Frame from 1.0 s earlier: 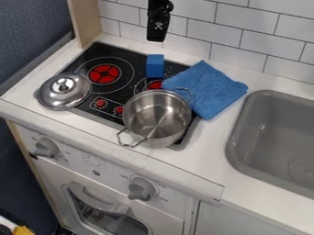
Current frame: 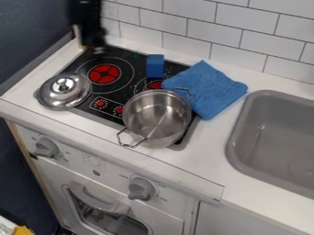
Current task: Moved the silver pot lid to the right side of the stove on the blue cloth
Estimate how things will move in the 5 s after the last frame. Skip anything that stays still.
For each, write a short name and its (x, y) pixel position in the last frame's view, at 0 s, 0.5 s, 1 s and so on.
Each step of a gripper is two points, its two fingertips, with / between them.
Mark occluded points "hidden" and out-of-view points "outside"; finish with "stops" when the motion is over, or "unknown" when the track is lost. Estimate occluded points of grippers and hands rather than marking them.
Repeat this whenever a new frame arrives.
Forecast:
silver pot lid: (64, 91) (64, 91) (64, 91) (65, 91) (67, 87) (99, 59) (177, 34) (204, 52) (206, 82) (205, 86) (205, 86)
steel pot with two handles: (156, 118) (156, 118) (156, 118) (156, 118) (156, 118) (156, 118) (156, 118) (157, 118) (157, 117) (165, 108) (161, 114)
black robot gripper: (98, 53)/(100, 39) (71, 84)/(75, 69) (63, 98)/(68, 82) (65, 93)/(67, 86) (67, 90)/(69, 83) (98, 60)/(100, 54) (175, 34)/(176, 28) (202, 53)/(204, 46) (204, 87)/(206, 80) (202, 88)/(204, 79) (195, 67)/(197, 56)

